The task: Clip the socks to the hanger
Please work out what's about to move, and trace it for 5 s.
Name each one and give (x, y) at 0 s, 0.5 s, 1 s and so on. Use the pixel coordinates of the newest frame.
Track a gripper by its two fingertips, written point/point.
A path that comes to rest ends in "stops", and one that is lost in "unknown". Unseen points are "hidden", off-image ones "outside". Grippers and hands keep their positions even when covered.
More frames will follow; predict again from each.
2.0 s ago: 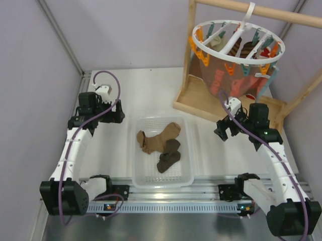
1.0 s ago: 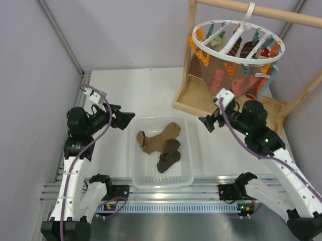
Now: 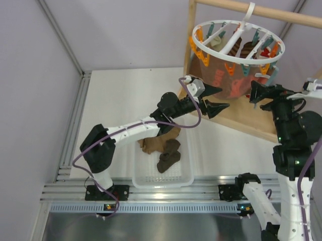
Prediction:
robot's left gripper: (222, 90)/(229, 104) (248, 84)/(256, 96) (255, 71)/(265, 81) (258, 72)/(267, 80) (258, 72)/(267, 79) (258, 69)/(268, 77) (260, 66)/(268, 74) (262, 68)/(268, 75) stops
robot's right gripper: (255, 79)/(274, 83) (275, 46)/(296, 51) (274, 56)/(289, 59) (267, 62)/(280, 63) (266, 66)/(279, 67) (265, 67)/(278, 68) (264, 67)/(275, 68) (265, 65)/(273, 66) (268, 64)/(271, 64) (268, 65)/(269, 65) (266, 65)/(267, 66)

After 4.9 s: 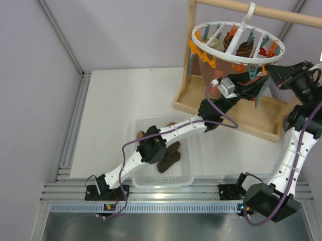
robot's left gripper: (262, 68)/(268, 74) (262, 72)/(268, 77) (259, 71)/(265, 77) (260, 75)/(267, 83) (261, 74)/(267, 81) (262, 74)/(266, 79) (261, 73)/(263, 75) (259, 76)/(261, 78) stops
robot's right gripper: (267, 65)/(268, 66) (265, 66)/(266, 66) (264, 67)/(265, 67) (265, 66)/(266, 66) (265, 67)/(266, 67) (265, 68)/(266, 68) (263, 68)/(268, 68) (261, 71)/(273, 69) (255, 69)/(268, 67) (256, 67)/(266, 66) (258, 66)/(260, 66)

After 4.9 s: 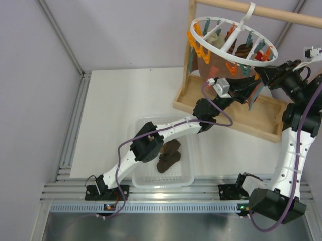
dark brown sock: (170, 149) (170, 149) (170, 149) (170, 149) (170, 149) (170, 149) (171, 148) (172, 145) (211, 118) (234, 102) (249, 91)
robot's left gripper: (259, 77)/(260, 79) (249, 88)/(258, 102) (192, 98)/(197, 111) (167, 140)/(166, 151) (165, 146)/(158, 156) (170, 150)/(160, 157) (166, 153)/(165, 154) (172, 146)/(172, 146) (207, 114)/(207, 114) (243, 98)/(243, 98) (247, 89)/(247, 89)

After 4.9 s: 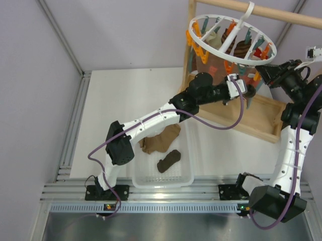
dark brown sock: (249, 91) (250, 89) (252, 87) (253, 85) (254, 83) (253, 82) (253, 82) (253, 82) (254, 82) hidden hidden
robot's left gripper: (247, 89)/(247, 89) (248, 86)/(248, 86) (249, 84)/(249, 84) (251, 81)/(251, 81) (252, 78)/(252, 78) (251, 76)/(253, 80) (237, 91)/(241, 99) (235, 76)/(243, 87) (243, 68)/(252, 77) (247, 69)/(249, 71) (248, 71)/(251, 73)
robot's right gripper: (258, 65)/(260, 65) (258, 65)/(260, 65) (257, 66)/(259, 66) (257, 66)/(259, 66) (256, 67)/(260, 66) (253, 68)/(260, 68) (255, 72)/(264, 72) (254, 75)/(270, 72) (256, 72)/(271, 69) (257, 70)/(267, 69) (257, 69)/(264, 69)

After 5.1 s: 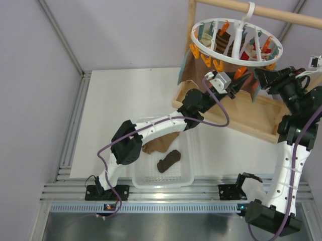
robot's left gripper: (248, 71)/(251, 74) (247, 73)/(250, 75) (250, 81)/(258, 91) (247, 76)/(255, 85) (249, 75)/(254, 80) (249, 75)/(251, 77) stops
robot's right gripper: (257, 68)/(263, 69) (259, 66)/(263, 67) (261, 66)/(261, 66) (258, 67)/(258, 67) (255, 68)/(255, 68) (252, 68)/(257, 68) (253, 70)/(261, 70) (253, 66)/(260, 66) (251, 65)/(258, 65) (248, 65)/(256, 64) (246, 65)/(255, 65)

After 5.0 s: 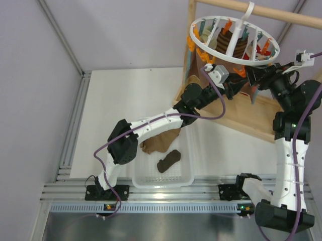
dark brown sock: (169, 161) (169, 161) (169, 161) (169, 161) (169, 161) (169, 161) (169, 161) hidden (188, 135) (215, 106) (228, 97)
robot's left gripper: (249, 76)/(250, 78) (249, 76)/(251, 79) (227, 90)/(236, 103) (183, 127)/(184, 138) (168, 166)/(156, 171) (169, 162)/(158, 164) (167, 165)/(158, 166) (170, 165)/(170, 165) (190, 136)/(190, 136) (219, 102)/(219, 102) (231, 93)/(231, 93)
robot's right gripper: (246, 65)/(255, 65) (251, 65)/(252, 65) stops

